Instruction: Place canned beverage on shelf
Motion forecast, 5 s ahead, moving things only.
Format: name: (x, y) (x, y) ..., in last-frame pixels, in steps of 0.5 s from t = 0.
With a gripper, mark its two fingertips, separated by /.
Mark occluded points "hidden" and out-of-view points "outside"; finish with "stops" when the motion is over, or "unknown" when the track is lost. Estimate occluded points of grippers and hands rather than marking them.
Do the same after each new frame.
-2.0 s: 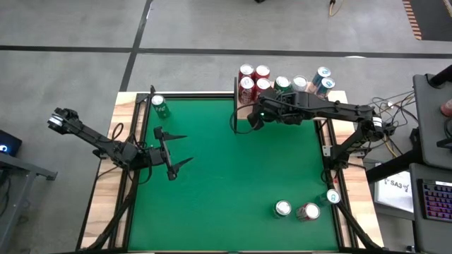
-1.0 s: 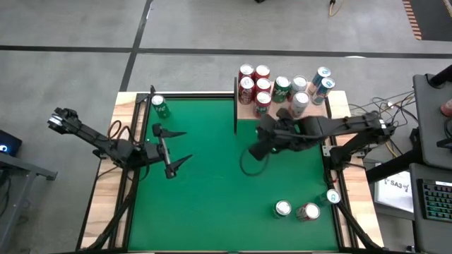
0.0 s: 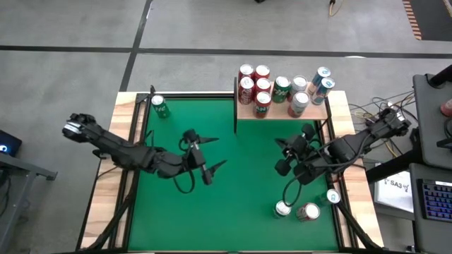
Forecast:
robot's left gripper: (219, 138)/(226, 158) (235, 116)/(243, 130) (244, 108)/(244, 108) (250, 101)/(250, 101) (252, 102)/(252, 102) (253, 102)/(253, 102) (253, 103)/(253, 103) (234, 106)/(234, 106) (210, 117)/(210, 117) (196, 116)/(196, 116) (195, 116)/(195, 116)
robot's right gripper: (275, 140)/(275, 140) (272, 141)/(272, 141) (275, 139)/(275, 139) (275, 139)/(275, 139) (275, 139)/(275, 139) (275, 139)/(275, 139) (275, 139)/(275, 139) (267, 131)/(267, 130) (253, 119)/(253, 119) (247, 108)/(247, 108) (252, 106)/(252, 106)

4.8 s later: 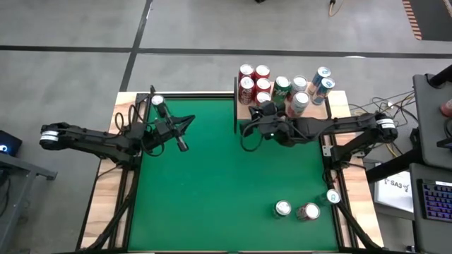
robot's left gripper: (195, 116)/(195, 116) (195, 116)/(195, 116) (195, 116)/(195, 116) (195, 116)/(195, 116) (195, 116)/(195, 116) (208, 139)/(208, 139) (215, 149)/(215, 149) (194, 115)/(194, 115) (168, 97)/(168, 97) (157, 96)/(159, 97) (150, 97)/(163, 101)
robot's right gripper: (249, 107)/(249, 107) (254, 105)/(254, 105) (257, 103)/(257, 103) (256, 103)/(256, 103) (249, 121)/(249, 121) (245, 141)/(245, 141) (248, 154)/(248, 154) (253, 157)/(253, 157) stops

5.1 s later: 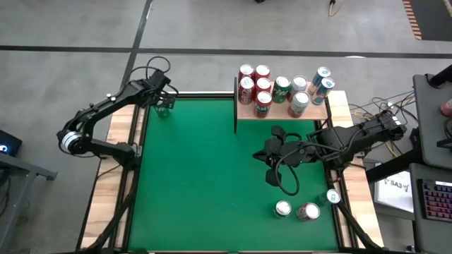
green soda can: (161, 107) (161, 107) (162, 107) (163, 106) (172, 109) (189, 130) (206, 145) (218, 152) (222, 151) (222, 150) (229, 147)
robot's left gripper: (150, 96)/(164, 101) (150, 98)/(165, 102) (152, 102)/(166, 106) (155, 102)/(167, 106) (164, 105)/(176, 110) (183, 123)/(194, 131) (199, 137)/(209, 147) (211, 144)/(221, 155) (215, 144)/(224, 155) (215, 144)/(224, 155) (216, 143)/(225, 159)
robot's right gripper: (253, 156)/(253, 156) (253, 156)/(253, 156) (253, 156)/(253, 156) (254, 156)/(254, 156) (254, 157)/(254, 157) (253, 160)/(253, 160) (245, 162)/(245, 162) (237, 164)/(238, 159) (229, 165)/(234, 147) (226, 157)/(231, 142) (231, 155)/(236, 141)

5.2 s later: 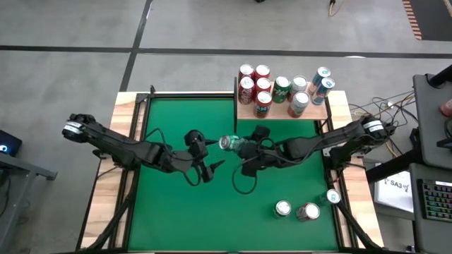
green soda can: (233, 145) (246, 144) (245, 152) (245, 154) (245, 155) (238, 157) (233, 157) (241, 151) (257, 141) (272, 131) (280, 119)
robot's left gripper: (217, 142)/(224, 160) (223, 145)/(227, 165) (231, 149)/(233, 171) (241, 144)/(247, 165) (246, 147)/(251, 163) (235, 147)/(242, 163) (231, 149)/(238, 163) (231, 149)/(238, 163) (231, 148)/(239, 167) (228, 145)/(235, 164) (218, 152)/(220, 174)
robot's right gripper: (237, 152)/(242, 139) (244, 153)/(248, 139) (242, 163)/(243, 147) (242, 164)/(243, 149) (242, 165)/(243, 149) (244, 162)/(247, 142) (240, 166)/(242, 145) (231, 165)/(233, 148) (241, 158)/(243, 141) (265, 138)/(268, 123) (277, 123)/(281, 109)

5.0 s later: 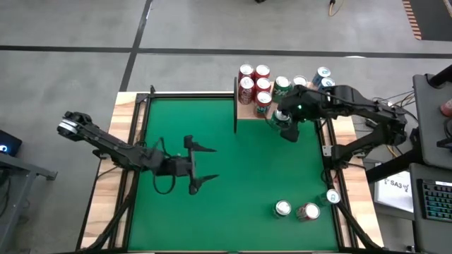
green soda can: (280, 119) (280, 115) (280, 111) (280, 109) stops
robot's left gripper: (218, 152)/(220, 174) (202, 144)/(204, 166) stops
robot's right gripper: (277, 123)/(281, 109) (277, 116)/(281, 103) (276, 114)/(281, 101) (275, 112)/(280, 99) (276, 109)/(281, 96) (276, 109)/(281, 96) (276, 109)/(281, 96) (275, 110)/(281, 94) (276, 104)/(283, 88) (272, 108)/(276, 97) (281, 109)/(281, 109)

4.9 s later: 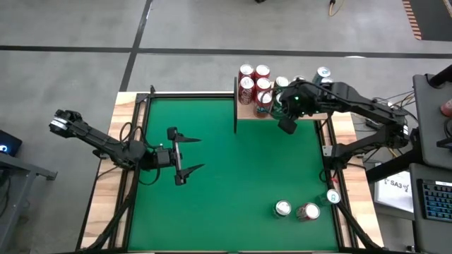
robot's right gripper: (281, 110)/(281, 109) (283, 107)/(283, 107) (284, 105)/(284, 105) (279, 112)/(279, 112) (274, 128)/(274, 128) (266, 155)/(266, 155) (276, 176)/(276, 176) (293, 200)/(293, 200) (317, 219)/(317, 219) (317, 220)/(319, 219) (309, 218)/(324, 213)

